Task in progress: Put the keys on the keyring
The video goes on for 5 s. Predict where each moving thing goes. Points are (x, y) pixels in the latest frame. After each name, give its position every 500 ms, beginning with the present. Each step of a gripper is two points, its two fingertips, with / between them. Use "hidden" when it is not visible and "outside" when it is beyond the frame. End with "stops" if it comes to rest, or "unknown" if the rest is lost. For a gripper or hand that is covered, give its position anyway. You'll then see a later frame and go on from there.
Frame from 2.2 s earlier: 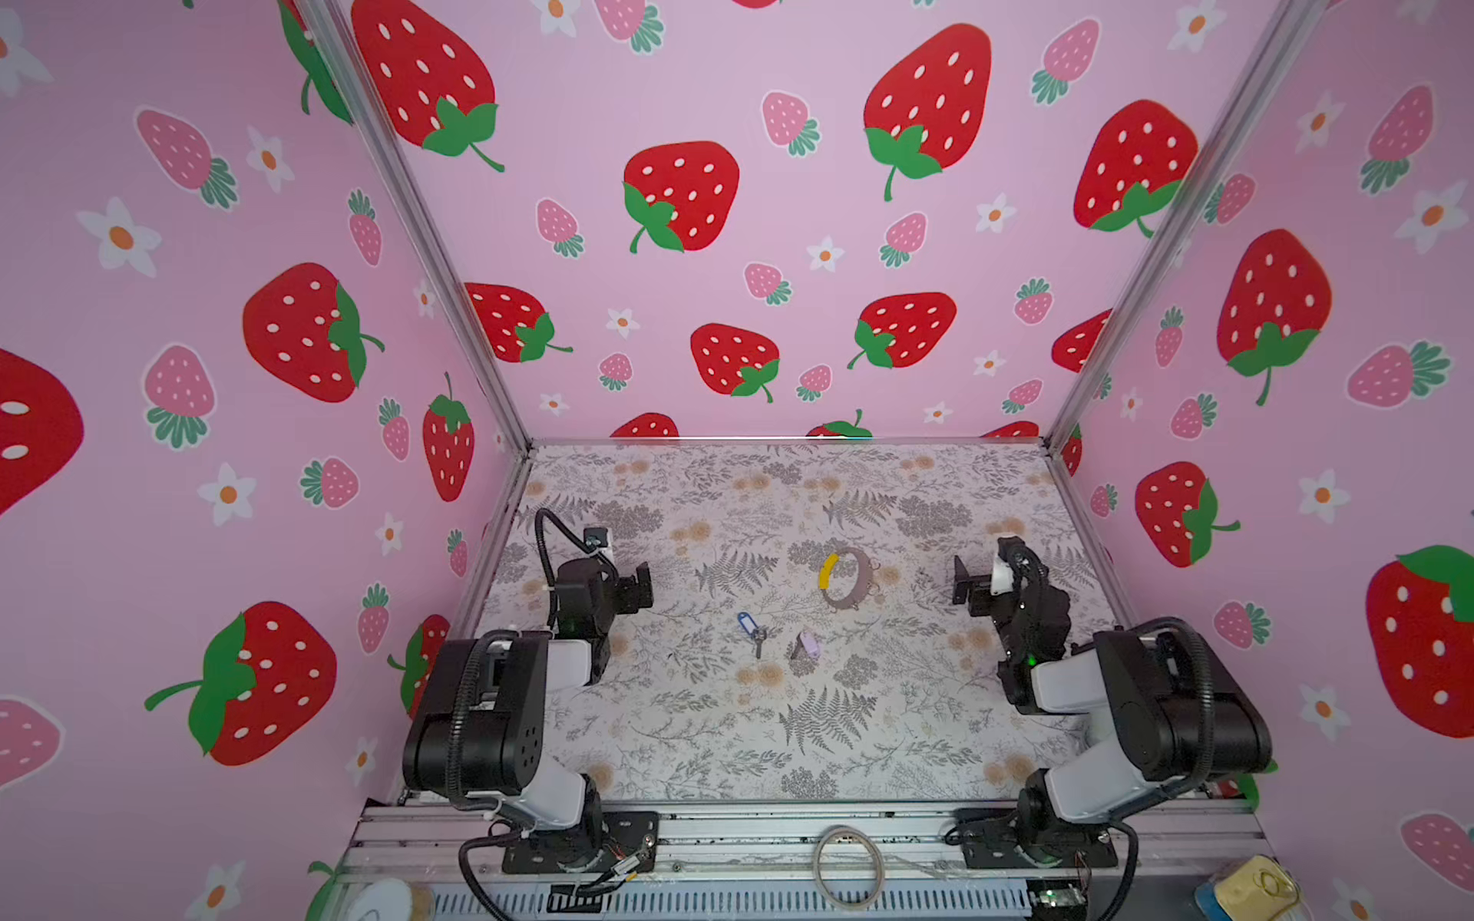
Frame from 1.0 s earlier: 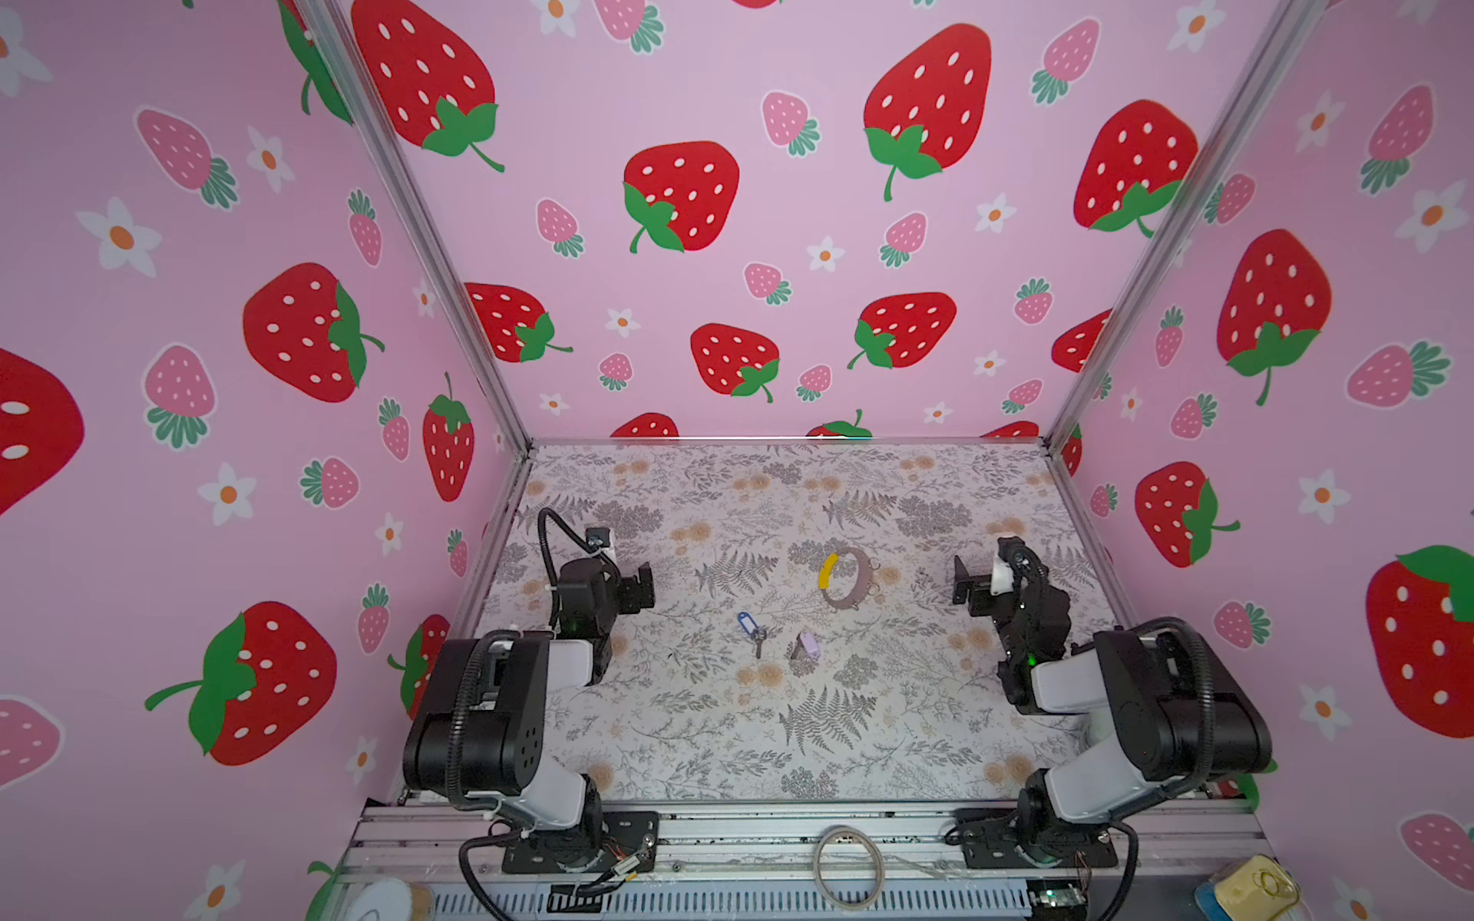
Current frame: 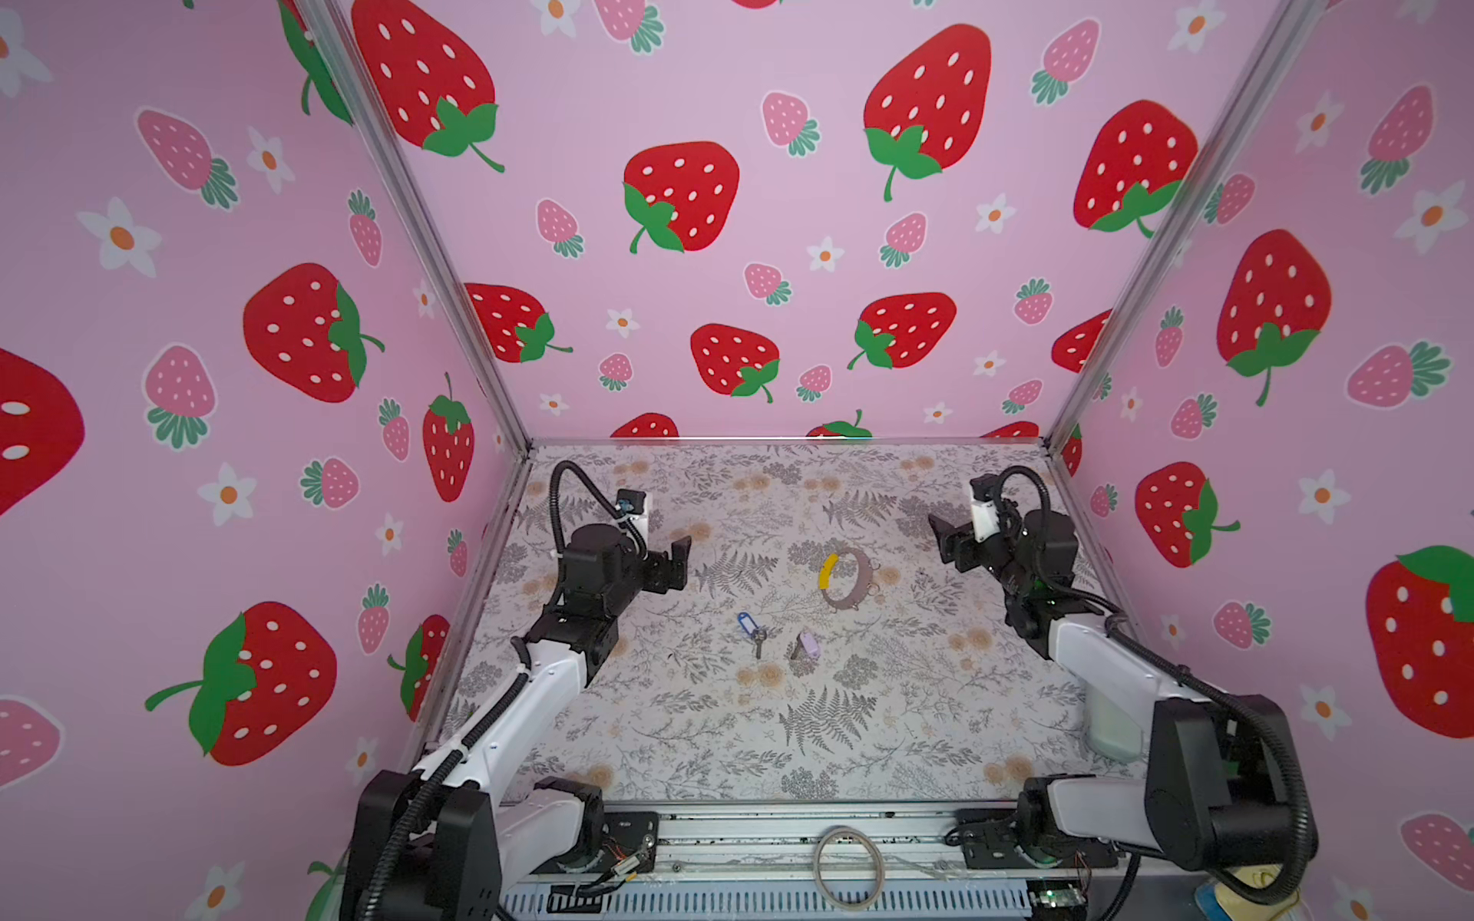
large metal keyring with yellow sleeve: (845, 578) (845, 578) (845, 578) (845, 578) (845, 578) (845, 578) (844, 580) (841, 586) (838, 592) (811, 596) (797, 599)
robot's left gripper: (634, 531)/(687, 540) (678, 562)/(727, 580) (683, 570)/(731, 589) (684, 569)/(732, 590) (686, 570)/(734, 591) (688, 570)/(736, 591) (689, 570)/(736, 592) (692, 561)/(736, 584) (700, 544)/(741, 577) (741, 550)/(765, 586) (772, 548)/(784, 575)
robot's right gripper: (932, 516)/(971, 502) (867, 583)/(891, 566) (857, 612)/(875, 598) (854, 613)/(867, 602) (857, 606)/(864, 601) (858, 607)/(863, 603) (860, 608)/(861, 607) (861, 594)/(861, 594) (843, 571)/(843, 571) (815, 566)/(815, 566) (805, 567)/(805, 567)

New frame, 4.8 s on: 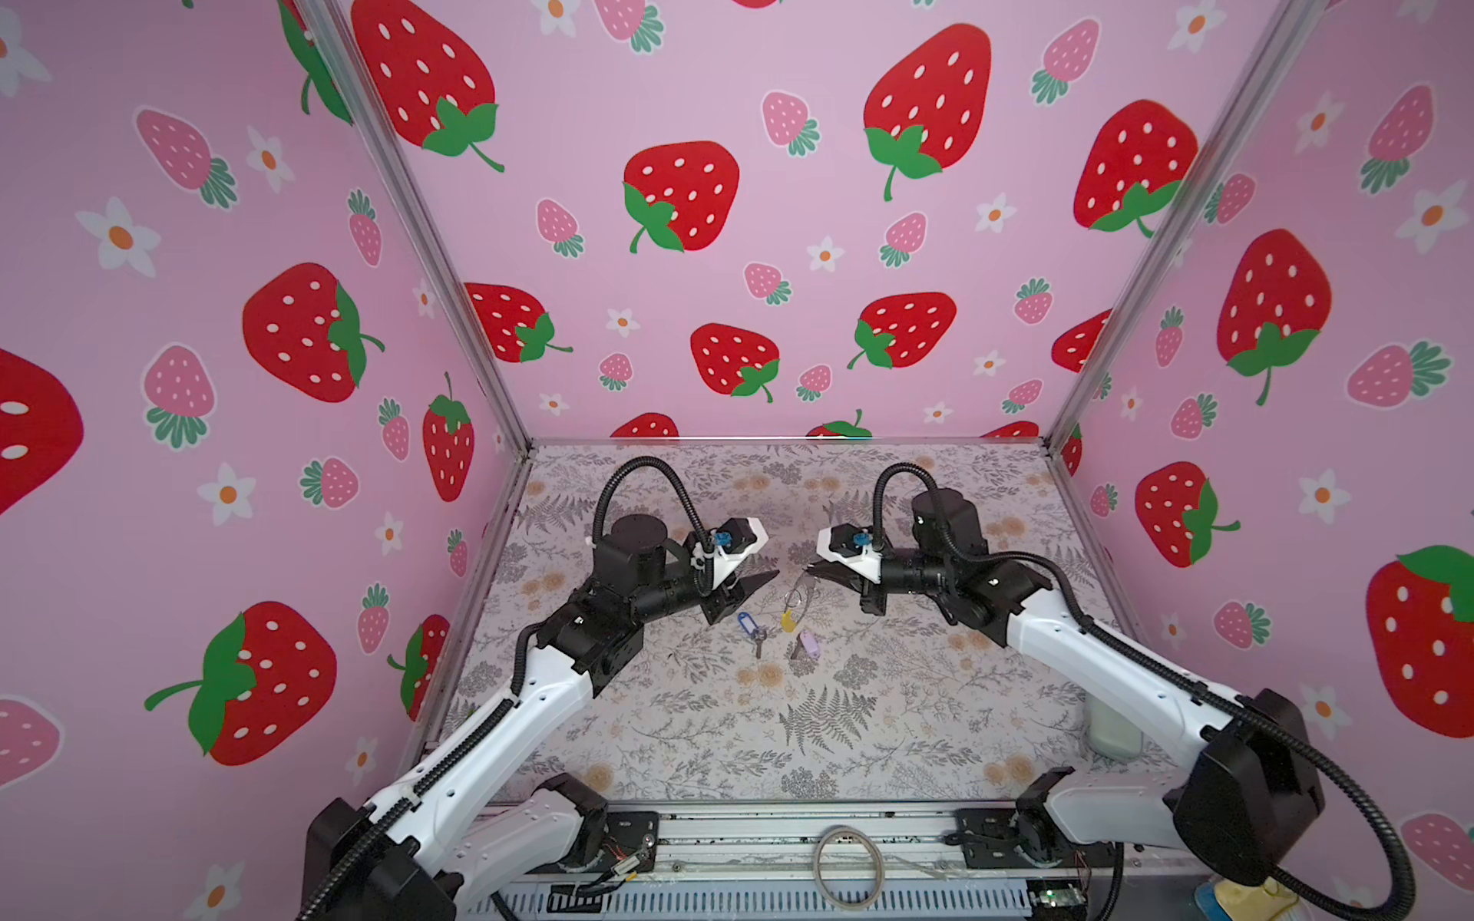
large metal keyring with yellow sleeve: (797, 599) (797, 599) (804, 601) (804, 603) (799, 603) (790, 635) (767, 652) (742, 659) stops
robot's left gripper: (761, 543)/(776, 572) (786, 551)/(795, 576) (791, 561)/(796, 581) (797, 567)/(800, 579) (800, 572)/(800, 573) (799, 567)/(800, 576) (761, 567)/(764, 574) (708, 581)/(714, 585) (640, 564)/(650, 564) stops
robot's right gripper: (809, 570)/(809, 570) (805, 566)/(805, 566) (803, 571)/(803, 570) (801, 572)/(801, 571) (801, 573)/(801, 570) (802, 573)/(803, 570) (807, 592)/(808, 583) (770, 608)/(775, 596) (722, 631)/(730, 620) stops

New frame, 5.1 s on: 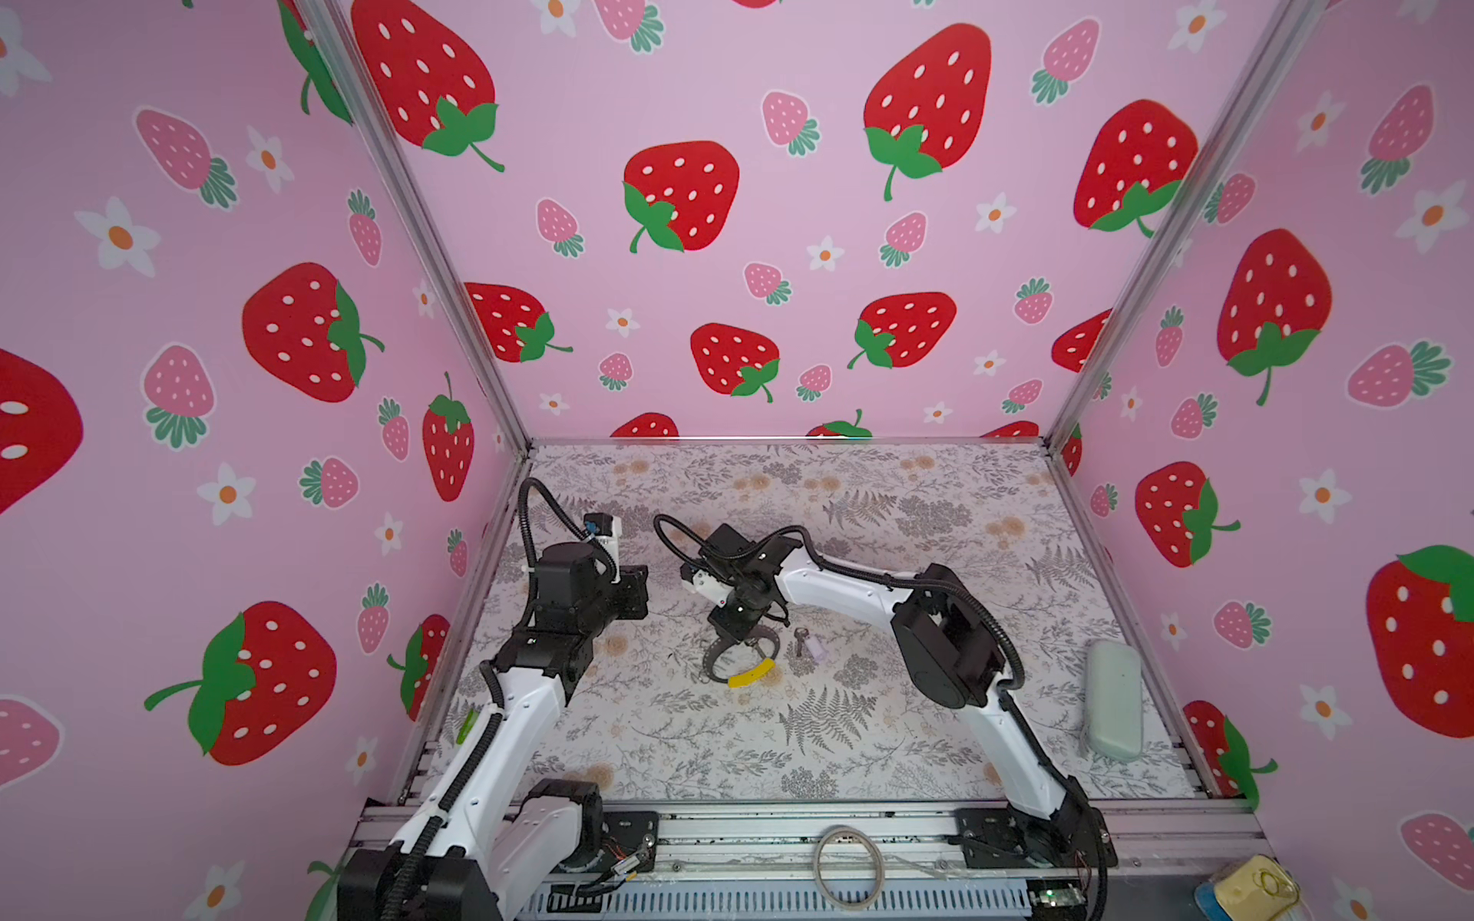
large metal keyring with yellow sleeve: (742, 659) (725, 636) (703, 606) (761, 605) (757, 612) (763, 620) (765, 622) (769, 625) (781, 629) stops
robot's left gripper: (634, 570)/(645, 570) (631, 569)/(643, 569) (644, 557)/(655, 560) (702, 566)/(709, 575) (746, 594)/(749, 601) (751, 597)/(753, 603) (761, 592)/(763, 600) (768, 597)/(768, 597) stops
robot's right gripper: (720, 634)/(727, 626) (722, 629)/(723, 627) (725, 598)/(725, 598) (759, 576)/(759, 576) (766, 582)/(766, 582) (770, 590)/(770, 590) (770, 593)/(770, 593) (771, 594)/(771, 594) (780, 601)/(779, 584) (794, 596)/(793, 580) (798, 598)/(798, 586)

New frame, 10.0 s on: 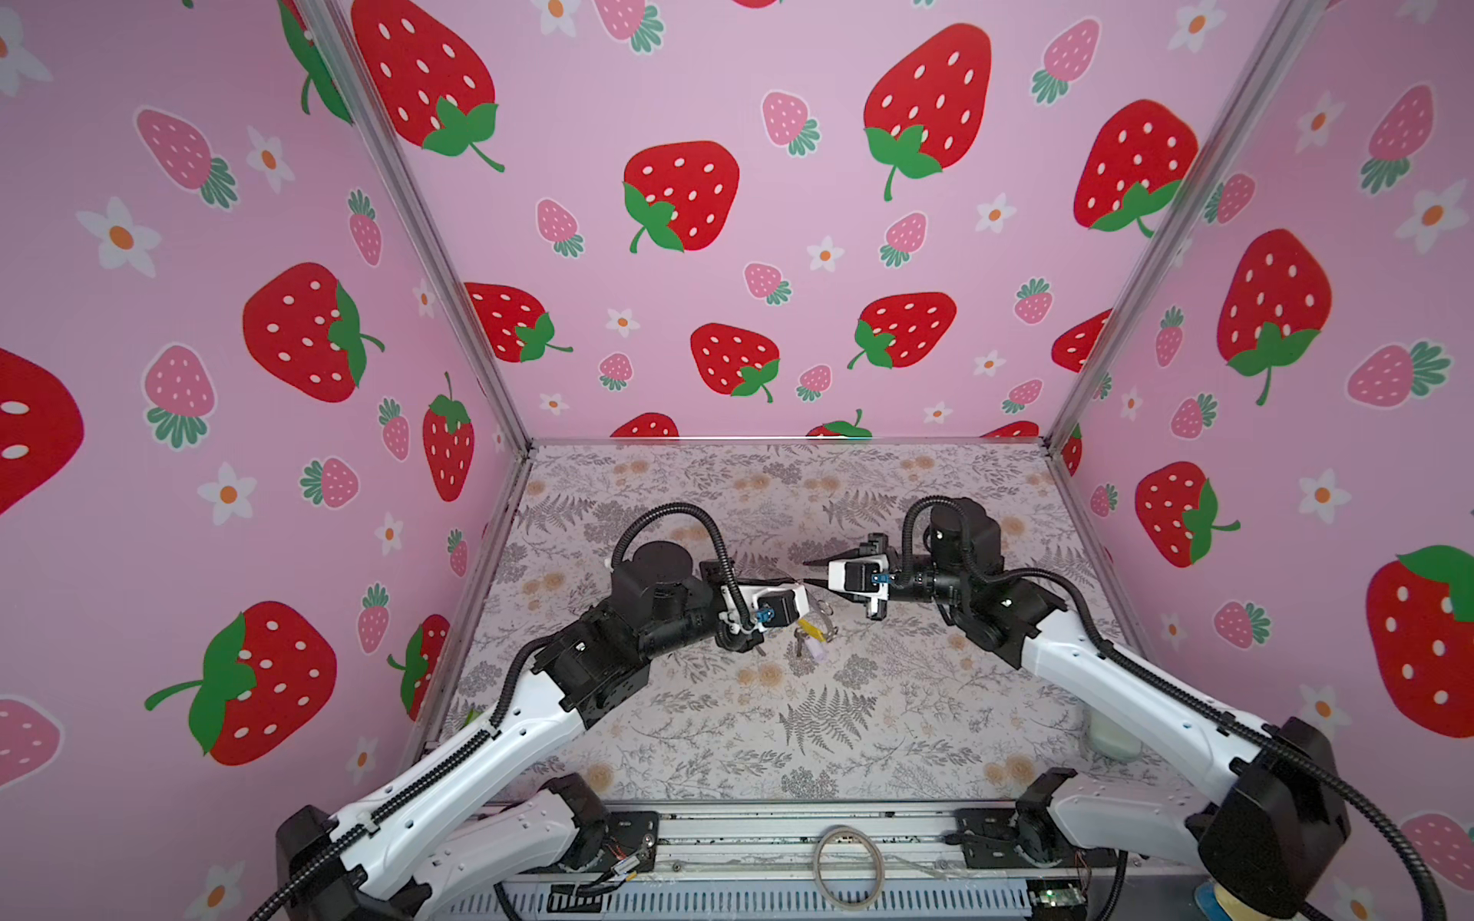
large metal keyring with yellow sleeve: (806, 615) (801, 604) (801, 596) (801, 580) (802, 579) (808, 588) (808, 590) (809, 592) (812, 591) (805, 589) (798, 588)
robot's left gripper: (791, 582)/(791, 582) (794, 577)/(794, 577) (801, 572)/(801, 572) (805, 561)/(805, 561) (807, 560)/(807, 560) (810, 564)/(810, 564) (811, 566)/(811, 566) (811, 567)/(811, 567) (809, 563)/(811, 572) (795, 552)/(801, 574) (792, 539)/(797, 556)

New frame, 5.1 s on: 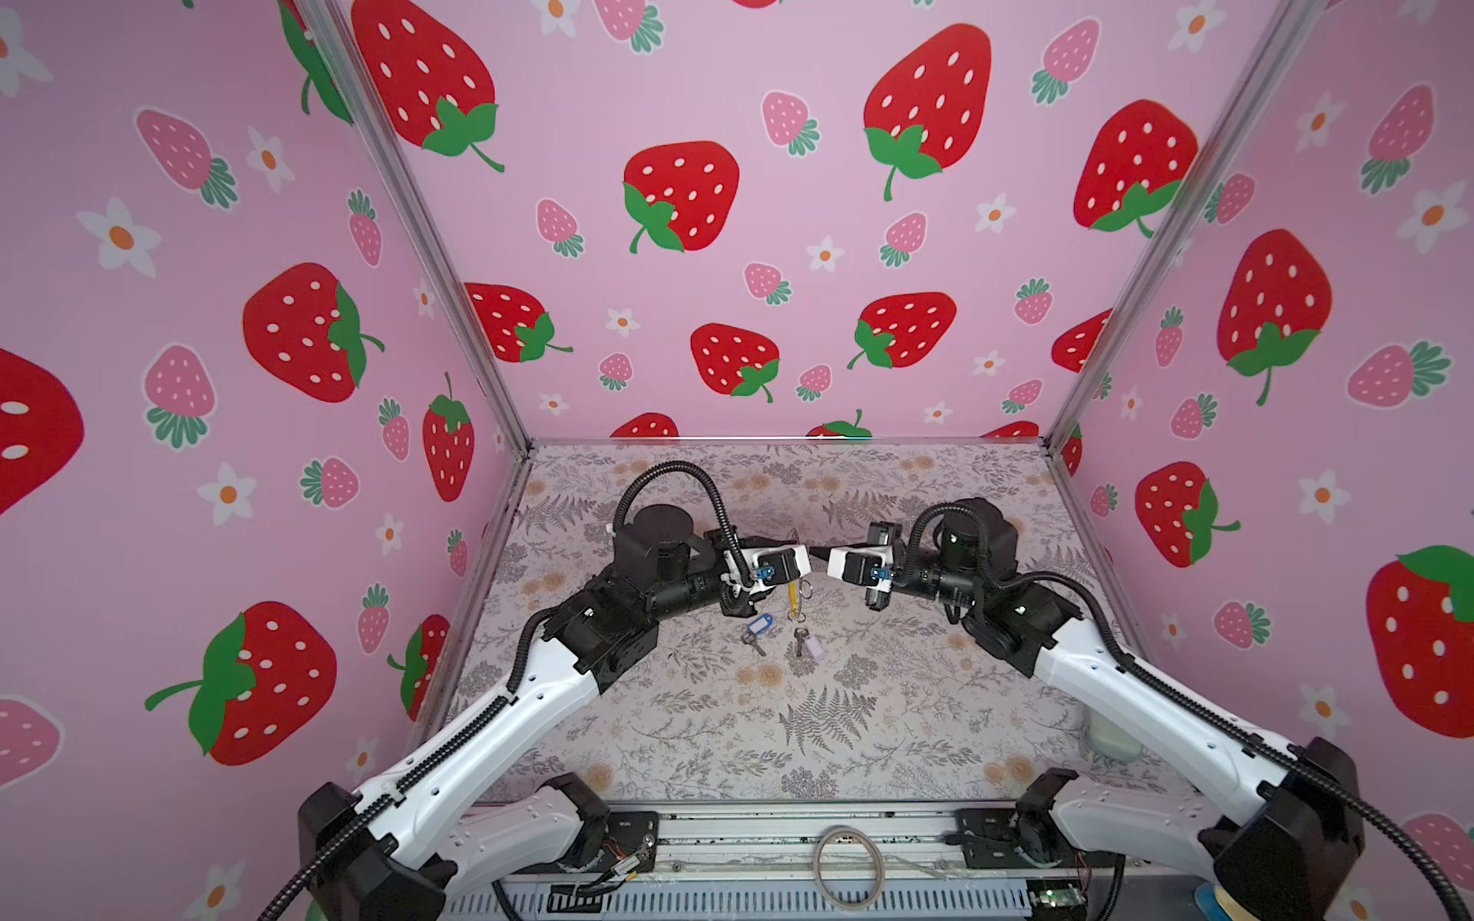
large metal keyring with yellow sleeve: (797, 587) (806, 582) (816, 578) (823, 583) (830, 581) (839, 580) (840, 592) (840, 603) (833, 603) stops
robot's left gripper: (794, 543)/(798, 560) (790, 546)/(794, 564) (800, 551)/(803, 565) (801, 556)/(801, 558) (801, 556)/(801, 557) (807, 562)/(807, 562) (808, 571)/(808, 571) (809, 575)/(809, 575) (800, 572)/(800, 572) stops
robot's right gripper: (812, 549)/(812, 549) (815, 543)/(815, 543) (813, 544)/(813, 544) (811, 546)/(811, 546) (817, 545)/(819, 538) (830, 550)/(835, 534) (826, 567)/(829, 550) (825, 578)/(827, 560) (840, 555)/(845, 537) (838, 557)/(841, 535) (823, 561)/(823, 541)

